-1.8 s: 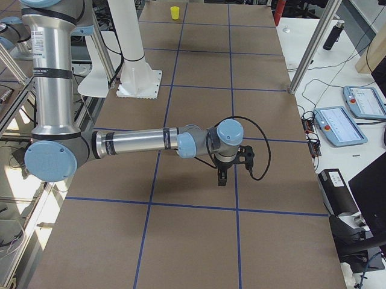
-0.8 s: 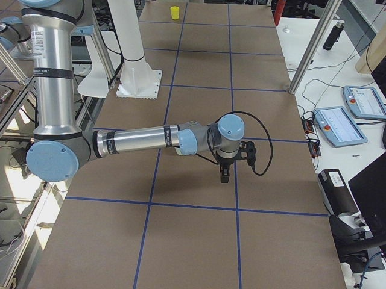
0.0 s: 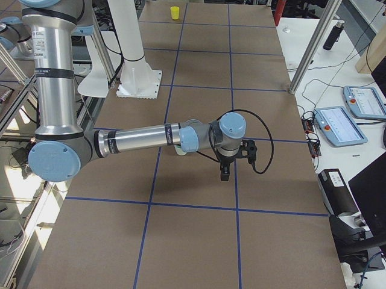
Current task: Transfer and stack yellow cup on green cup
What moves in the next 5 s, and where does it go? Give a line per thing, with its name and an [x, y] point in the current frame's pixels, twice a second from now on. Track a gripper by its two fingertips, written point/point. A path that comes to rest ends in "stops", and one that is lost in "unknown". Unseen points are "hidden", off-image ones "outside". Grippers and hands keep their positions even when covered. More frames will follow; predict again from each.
robot's left gripper: outside outside/[188, 4] [172, 3]/[181, 10] [168, 8]/[178, 12] [169, 14]/[178, 16] [169, 19]/[178, 20] [168, 18]/[178, 19] [168, 17]/[177, 18] [167, 16]/[177, 17] [168, 17]/[176, 18] [168, 14]/[175, 16]

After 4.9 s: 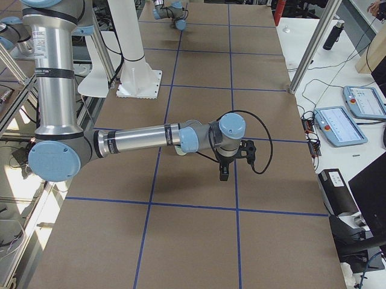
yellow cup: hidden hidden hidden hidden [225, 10] [227, 22] [222, 33] [210, 45] [199, 56] hidden hidden
robot's left gripper: [168, 16]/[175, 17] [170, 6]/[177, 9] [191, 3]/[197, 8] [211, 7]/[217, 12] [224, 14]/[229, 20] [228, 24]/[229, 28] [220, 37]/[218, 40] [211, 49]/[207, 50] [197, 62]/[191, 62] [188, 68]/[182, 69] [187, 69]/[180, 70]
robot's right gripper: [222, 158]/[222, 177] [223, 157]/[224, 176] [224, 154]/[224, 173] [223, 150]/[223, 169] [225, 144]/[225, 162] [228, 125]/[228, 142] [229, 103]/[230, 118] [224, 82]/[226, 96] [213, 65]/[216, 79] [205, 58]/[207, 72] [203, 57]/[204, 70]

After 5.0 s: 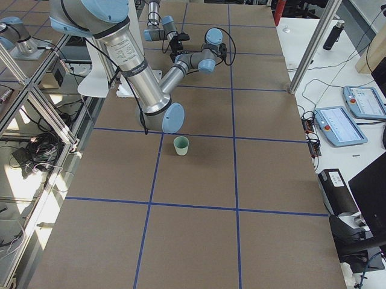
robot's left gripper: [187, 69]/[180, 70] [195, 67]/[187, 69] [202, 65]/[194, 67] [202, 64]/[194, 66] [201, 65]/[193, 67] [201, 65]/[193, 67] [200, 66]/[192, 67] [198, 66]/[190, 68] stops
robot's right gripper: [202, 56]/[204, 70] [201, 55]/[202, 68] [200, 57]/[201, 70] [199, 59]/[200, 70] [198, 60]/[199, 70] [198, 61]/[198, 70] [197, 62]/[198, 69] [198, 62]/[198, 69] [199, 63]/[199, 70] stops

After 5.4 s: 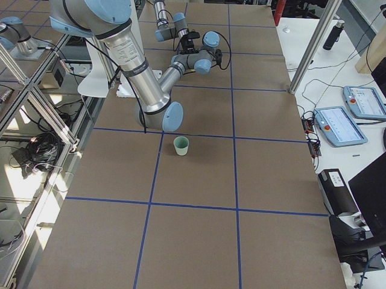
yellow cup: [192, 63] [192, 63] [193, 64] [202, 70] [219, 81] [219, 92] [212, 104] [204, 114] [196, 123] [188, 133] [185, 137]
robot's left gripper: [197, 67]/[189, 68] [197, 67]/[189, 68] [197, 66]/[189, 68] [200, 64]/[189, 67] [201, 59]/[192, 62] [217, 42]/[210, 48] [226, 23]/[221, 30] [228, 7]/[223, 15] stops
robot's right gripper: [198, 67]/[198, 71] [197, 68]/[197, 70] [197, 68]/[197, 69] [203, 74]/[203, 75] [220, 86]/[220, 86] [229, 91]/[229, 92] [217, 104]/[217, 104] [198, 125]/[198, 126] [190, 134]/[190, 135] [188, 138]/[188, 138] [186, 140]/[186, 141]

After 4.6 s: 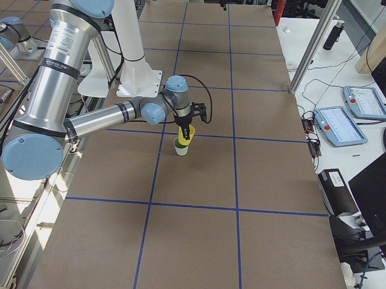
yellow cup: [186, 135] [184, 137] [181, 143] hidden hidden hidden hidden hidden hidden hidden hidden
robot's left gripper: [228, 6]/[223, 13] [228, 5]/[223, 13] [229, 4]/[224, 12] outside/[224, 3] outside outside outside outside outside stops
robot's right gripper: [188, 139]/[188, 139] [186, 140]/[186, 141] [185, 134]/[186, 144] [189, 136]/[191, 151] [201, 156]/[204, 173] [210, 166]/[212, 185] [219, 162]/[219, 182] [219, 163]/[219, 183] [216, 172]/[216, 192] [213, 175]/[213, 196] [212, 176]/[212, 197]

